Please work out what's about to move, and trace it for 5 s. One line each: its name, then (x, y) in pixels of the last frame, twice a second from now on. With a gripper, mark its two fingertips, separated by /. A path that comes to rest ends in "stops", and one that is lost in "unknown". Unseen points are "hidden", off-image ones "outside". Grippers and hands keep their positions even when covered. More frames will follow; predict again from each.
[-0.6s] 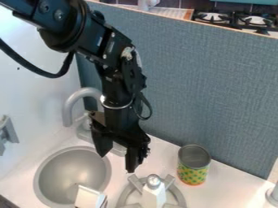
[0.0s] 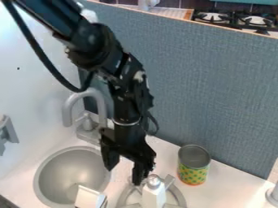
white salt shaker with silver cap: (154, 194) (154, 194) (154, 194) (151, 192) (147, 189) (143, 187) hidden hidden hidden hidden hidden
black robot gripper: (110, 170)/(136, 185) (123, 178)/(148, 192) (135, 185)/(160, 200) (137, 186)/(159, 200) (131, 181)/(150, 196) (126, 178)/(143, 193) outside outside outside outside outside

